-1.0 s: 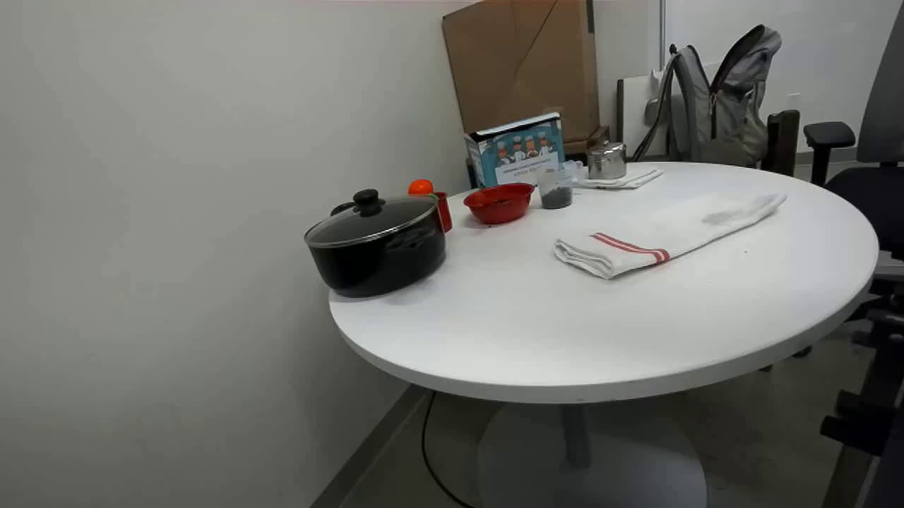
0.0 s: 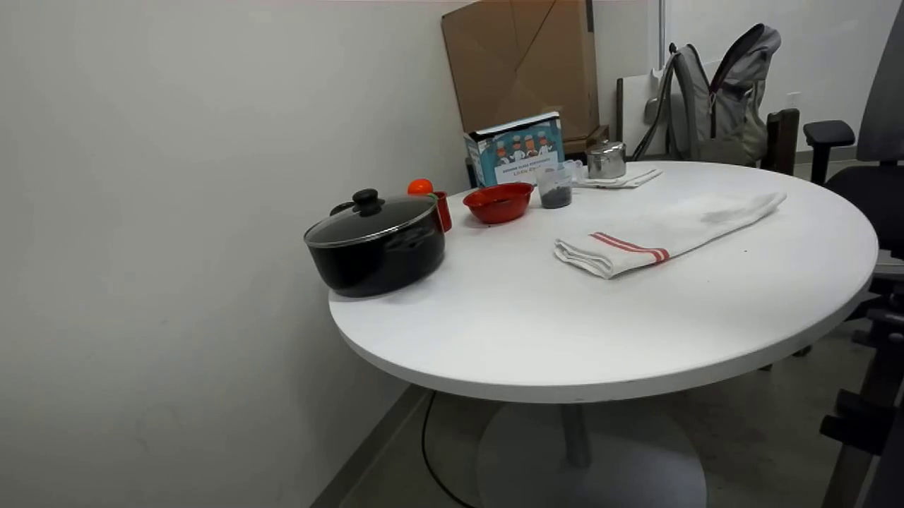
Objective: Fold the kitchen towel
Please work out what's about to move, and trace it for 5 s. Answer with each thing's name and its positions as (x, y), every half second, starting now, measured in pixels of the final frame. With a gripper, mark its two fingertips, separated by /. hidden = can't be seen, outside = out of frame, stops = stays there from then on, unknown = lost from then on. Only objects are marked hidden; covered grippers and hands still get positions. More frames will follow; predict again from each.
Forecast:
white towel with red stripes: (667, 234) (667, 234) (667, 234) (667, 234) (667, 234) (667, 234) (666, 233) (665, 232) (670, 215) (672, 199) (679, 223)
gripper: outside (796, 77)/(757, 73) (807, 137)/(761, 142) (772, 171)/(730, 180) (767, 190)/(725, 200) (754, 205)/(718, 212) (731, 213)/(719, 215) (723, 213)/(721, 213) (707, 176)/(705, 176) (689, 141)/(687, 141) (676, 190)/(674, 190)

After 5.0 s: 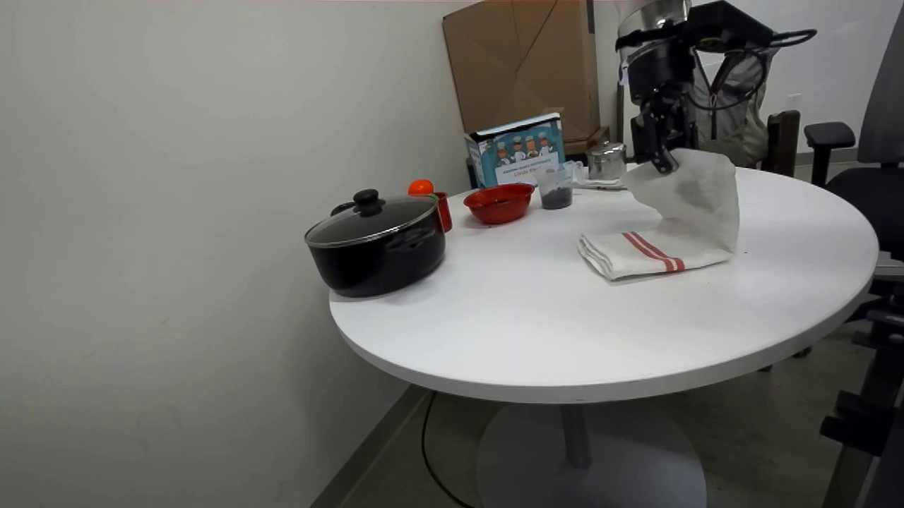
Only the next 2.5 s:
white towel with red stripes: (679, 223) (681, 236) (663, 245) (645, 254) (637, 258) (637, 258)
gripper: (676, 190)/(674, 190) (685, 216)/(683, 217) (670, 213)/(667, 213) (629, 226)/(623, 226) (627, 227)/(591, 227) (616, 191)/(563, 182)

